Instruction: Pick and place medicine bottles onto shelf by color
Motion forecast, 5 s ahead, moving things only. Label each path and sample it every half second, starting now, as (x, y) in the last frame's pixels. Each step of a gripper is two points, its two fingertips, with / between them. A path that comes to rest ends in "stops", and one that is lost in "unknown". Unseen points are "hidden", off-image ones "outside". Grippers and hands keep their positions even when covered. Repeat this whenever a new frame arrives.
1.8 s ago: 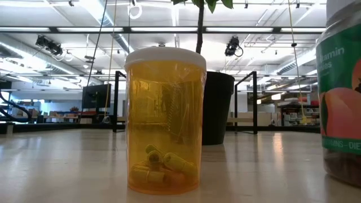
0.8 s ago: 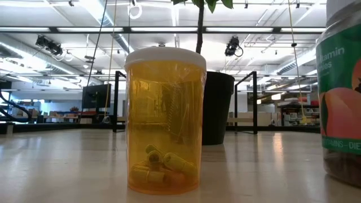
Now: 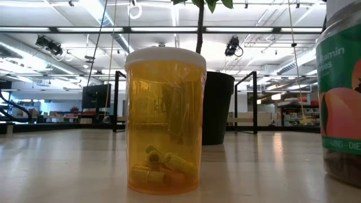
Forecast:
green-labelled vitamin gummy bottle: (353, 90) (352, 90) (351, 89) (347, 83) (326, 54) (305, 24) (283, 7) (245, 30) (227, 60) (225, 76) (226, 86)
robot's left gripper: outside outside outside outside outside outside outside outside outside (139, 4)/(144, 0) (136, 5)/(142, 2)
robot's right gripper: outside/(328, 41) outside/(328, 48) outside/(334, 35) outside/(340, 33) outside outside outside (239, 10)/(245, 17) (221, 47)/(228, 52) (216, 69)/(223, 73) (216, 81)/(223, 85)

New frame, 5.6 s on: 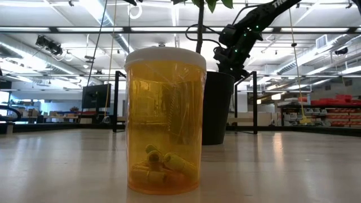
robot's left gripper: (136, 5)/(142, 2) (136, 6)/(141, 3) (135, 7)/(141, 4) (134, 8)/(140, 5) (134, 8)/(140, 5) (133, 9)/(139, 6) (133, 10)/(138, 7) (133, 10)/(139, 6) (136, 5)/outside outside outside
robot's right gripper: (217, 85)/(224, 88) (219, 86)/(226, 89) (218, 85)/(226, 89) (215, 77)/(224, 82) (210, 76)/(218, 79) (206, 83)/(214, 87) (208, 74)/(216, 77) (219, 46)/(226, 52) (230, 12)/(236, 22) outside outside

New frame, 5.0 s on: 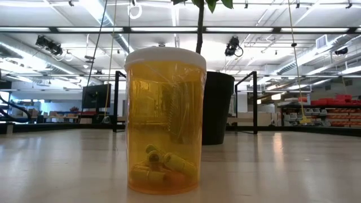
robot's right gripper: outside outside outside outside outside/(187, 35) (99, 8)/(166, 64) (117, 48)/(175, 88) (108, 54)/(176, 98) (111, 59)/(173, 96) (117, 64)/(168, 93) (121, 60)/(164, 91)

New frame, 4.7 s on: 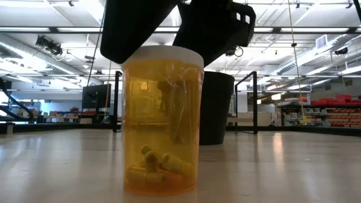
amber pill bottle with white cap: (161, 120) (161, 120) (169, 118) (223, 99) (302, 3) hidden hidden (246, 1) (244, 9) (240, 28) (230, 42)
robot's right gripper: (116, 60)/(164, 91) (126, 60)/(164, 89) (141, 65)/(168, 89) (212, 66)/(215, 91) outside outside outside outside outside/(241, 5) (236, 21)/(237, 26) (224, 32)/(227, 37)

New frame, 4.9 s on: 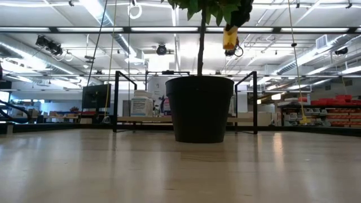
amber pill bottle with white cap: (230, 37) (229, 65) (228, 87) (228, 95) (228, 98) (228, 103) stops
robot's left gripper: outside outside outside (144, 5)/(149, 1) stops
robot's right gripper: (227, 30)/(229, 34) (224, 58)/(228, 62) (222, 80)/(228, 83) (218, 87)/(222, 88) (213, 84)/(216, 86) (221, 95)/(224, 96) (219, 96)/(224, 96) (220, 96)/(224, 96) (220, 96)/(225, 96) (220, 96)/(226, 96) (209, 81)/(214, 82)

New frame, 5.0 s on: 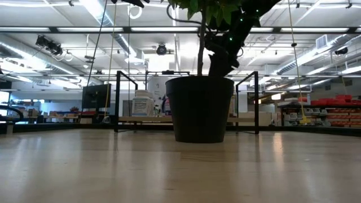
robot's left gripper: (144, 7)/(149, 2) (145, 5)/(150, 0) (136, 23)/(143, 19) (144, 24)/(151, 19) (164, 18)/(170, 11) (164, 17)/(170, 10) (163, 17)/(168, 10) (167, 13)/(172, 6) stops
robot's right gripper: (209, 81)/(214, 82) (209, 80)/(214, 82) (208, 76)/(213, 80) (220, 82)/(223, 85) (224, 80)/(228, 84) (208, 64)/(215, 69) (223, 68)/(228, 73) (224, 80)/(230, 84) (216, 80)/(224, 84) (217, 79)/(219, 82) (208, 80)/(208, 80)

